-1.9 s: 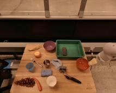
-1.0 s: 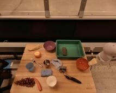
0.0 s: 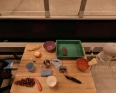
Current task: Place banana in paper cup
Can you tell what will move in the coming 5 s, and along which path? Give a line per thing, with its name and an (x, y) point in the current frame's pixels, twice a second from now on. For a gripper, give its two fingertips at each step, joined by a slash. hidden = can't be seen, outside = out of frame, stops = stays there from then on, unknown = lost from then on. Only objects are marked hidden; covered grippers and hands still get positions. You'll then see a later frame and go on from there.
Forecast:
robot's right gripper: (91, 64)/(103, 61) (86, 60)/(96, 55) (74, 54)/(83, 48) (72, 54)/(81, 47) (71, 54)/(79, 47) (60, 50)/(68, 43) (52, 49)/(58, 41) (52, 49)/(59, 41) (46, 49)/(52, 41) (41, 50)/(46, 42) (39, 51)/(44, 43)

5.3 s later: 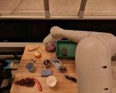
robot's right gripper: (39, 51)/(44, 43) (38, 51)/(43, 43) (38, 51)/(43, 42) (38, 51)/(43, 44) (36, 50)/(42, 43) (36, 50)/(41, 42) (35, 50)/(41, 42) (33, 50)/(39, 43) (32, 50)/(37, 43) (32, 50)/(37, 43) (33, 50)/(39, 42)

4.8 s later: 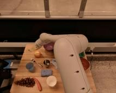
yellow banana: (36, 48) (36, 48) (36, 48) (36, 48) (36, 48) (35, 49) (35, 50) (35, 48) (35, 46) (38, 45) (39, 46)
robot's right gripper: (32, 50)/(38, 43) (33, 50)/(39, 43) (33, 49)/(39, 43) (33, 49)/(39, 43) (31, 50)/(37, 43) (32, 50)/(35, 46) (34, 49)/(34, 48) (33, 47)/(34, 46) (34, 44)/(34, 43) (38, 43)/(38, 43) (39, 43)/(39, 43)

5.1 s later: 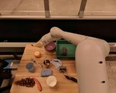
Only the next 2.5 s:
yellow banana: (39, 46) (41, 48) (43, 50) (44, 52) (46, 54) (48, 59)
robot's right gripper: (38, 44)/(39, 43) (40, 45)/(41, 45) (44, 49)/(45, 49) (46, 52)/(47, 52) (46, 52)/(47, 52) (47, 55)/(48, 55)

